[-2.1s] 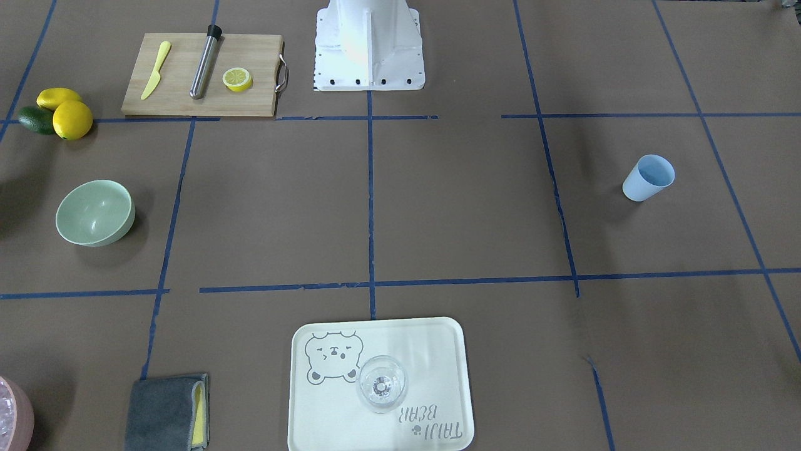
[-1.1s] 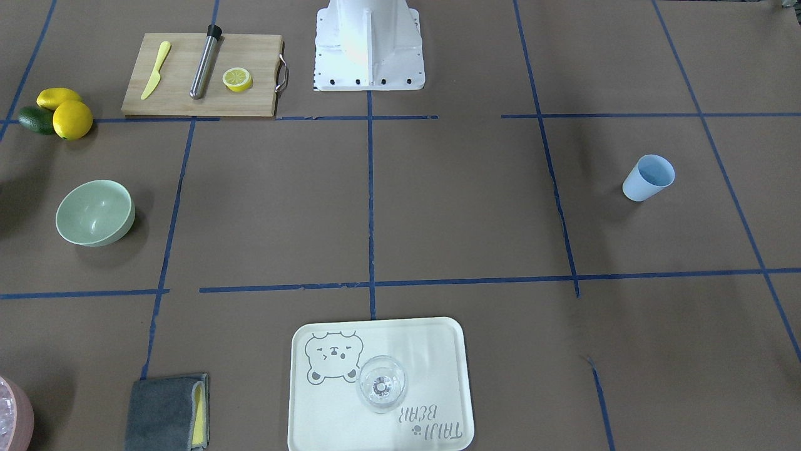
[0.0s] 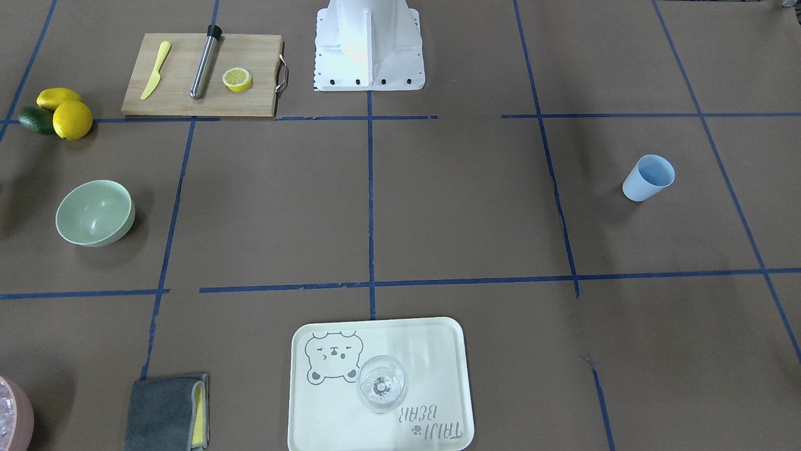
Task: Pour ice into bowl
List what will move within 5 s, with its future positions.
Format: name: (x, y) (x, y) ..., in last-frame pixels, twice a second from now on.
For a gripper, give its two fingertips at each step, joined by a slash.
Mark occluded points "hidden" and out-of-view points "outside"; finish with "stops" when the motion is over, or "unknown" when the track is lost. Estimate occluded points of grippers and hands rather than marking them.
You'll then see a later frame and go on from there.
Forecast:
pale green bowl: (95, 213) (95, 213) (95, 213) (95, 213) (95, 213) (95, 213) (97, 212) (119, 207) (189, 192) (260, 178) (355, 174)
robot's right gripper: outside outside (22, 189)/outside (78, 197)/(34, 207) (90, 208)/(47, 215) (84, 211)/(46, 214) (82, 213)/(57, 214) (79, 213)/(76, 213) (126, 197)/(124, 198) (242, 184)/(240, 185) (351, 174)/(348, 174)

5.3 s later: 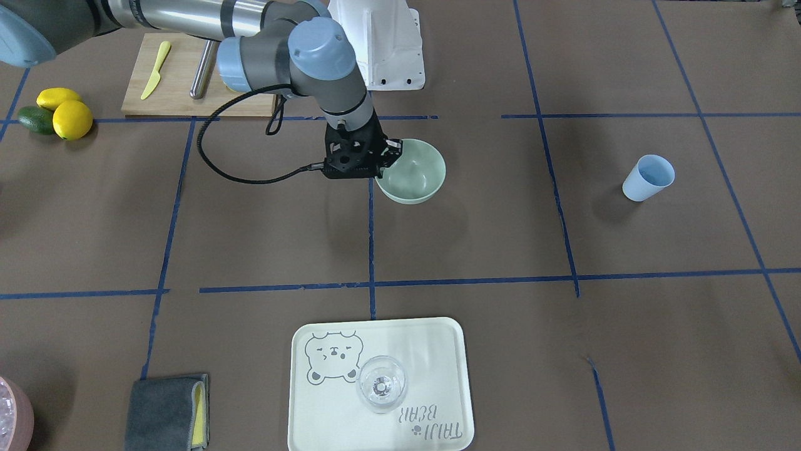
pale green bowl: (411, 172) (420, 181) (428, 189) stops
robot's left gripper: outside outside outside outside outside outside/(789, 161) (790, 168)/(741, 158) (755, 135)/(714, 123) (706, 145)/(667, 136) (702, 148)/(662, 146) (686, 146)/(647, 146)
robot's right gripper: (387, 178)/(385, 178) (393, 186)/(391, 186) (397, 193)/(394, 193) (398, 195)/(396, 195) (412, 192)/(383, 193) (381, 190)/(336, 190) (316, 184)/(272, 183) (290, 174)/(248, 174) (280, 172)/(238, 171) stops

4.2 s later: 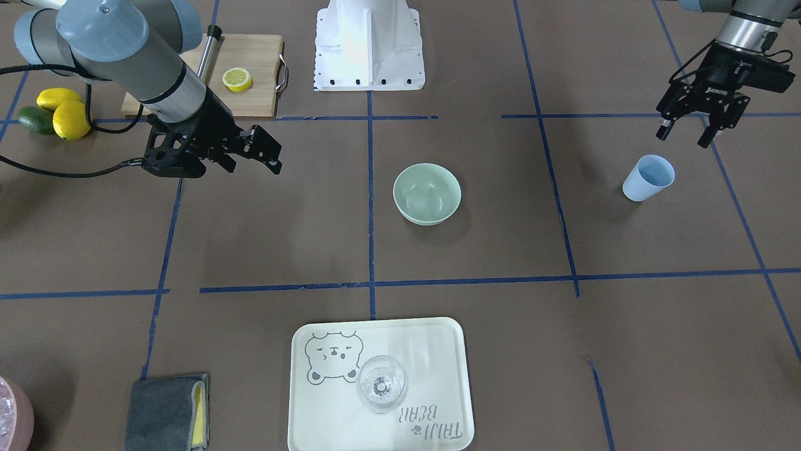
robot's left gripper: (701, 148)/(661, 141) (699, 147)/(659, 146) (683, 146)/(643, 145) (675, 145)/(633, 146) (660, 155)/(620, 159) (662, 161)/(624, 164) (661, 166)/(623, 170) (657, 171)/(618, 175) (663, 174)/(624, 178) (667, 179)/(629, 185) (673, 186)/(635, 194)

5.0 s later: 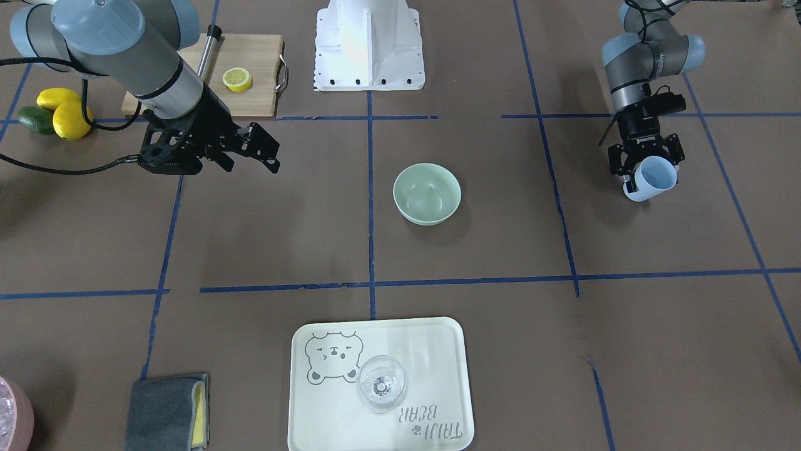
light blue cup: (651, 178) (649, 176) (647, 175) (622, 169) (574, 157) (521, 159) (482, 161) (465, 161) (451, 161) (451, 163) (455, 168)
ice cubes: hidden hidden hidden hidden hidden hidden hidden hidden hidden (427, 170) (433, 198)
robot's left gripper: (673, 186)/(635, 194) (660, 194)/(622, 201) (659, 198)/(629, 201) (650, 187)/(617, 186) (584, 178)/(546, 174) (530, 182)/(492, 182) (490, 180)/(458, 184) (467, 175)/(446, 182) (456, 172)/(449, 182) (450, 173)/(455, 184) (453, 178)/(462, 188)
robot's right gripper: (276, 170)/(234, 169) (277, 169)/(235, 168) (279, 168)/(237, 167) (276, 168)/(233, 168) (243, 179)/(201, 177) (205, 181)/(162, 178) (197, 179)/(154, 176) stops

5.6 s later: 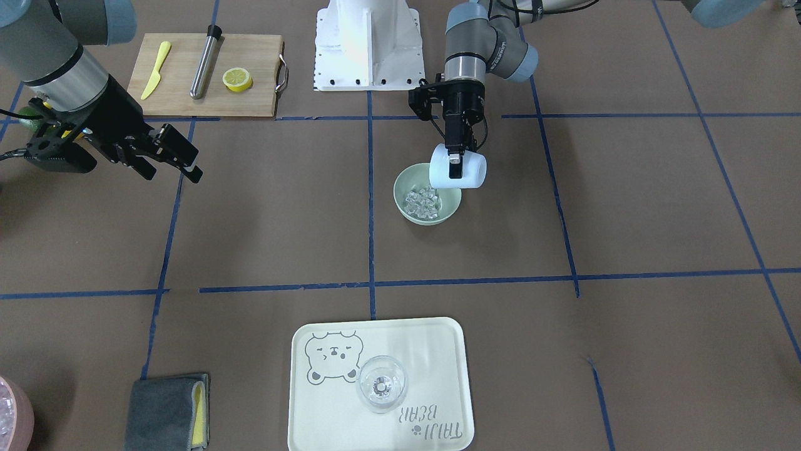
light blue cup: (457, 168) (469, 168) (515, 165) (565, 162) (607, 161) (635, 162) (653, 164) (654, 167) stops
robot's left gripper: (456, 179)/(464, 189) (477, 180)/(462, 189) (519, 179)/(483, 180) (571, 180)/(535, 179) (627, 179)/(591, 179) (654, 181)/(621, 181) (668, 185)/(638, 182) (669, 187)/(640, 185) (667, 190)/(638, 188) stops

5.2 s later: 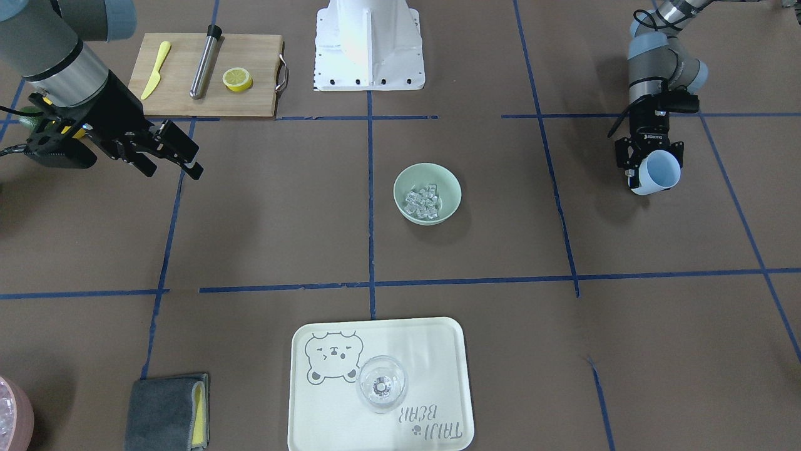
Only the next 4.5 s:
robot's left gripper: (664, 192)/(637, 190) (669, 188)/(630, 186) (669, 180)/(630, 176) (665, 170)/(626, 164) (672, 151)/(634, 142) (710, 139)/(669, 130) (732, 152)/(689, 140) (772, 184)/(724, 171) outside/(767, 188) outside
robot's right gripper: (199, 176)/(156, 174) (199, 176)/(157, 173) (200, 175)/(157, 173) (200, 175)/(157, 173) (199, 174)/(156, 172) (195, 171)/(152, 169) (230, 164)/(187, 163) (309, 156)/(268, 155) (364, 161)/(323, 160) (401, 180)/(360, 177)

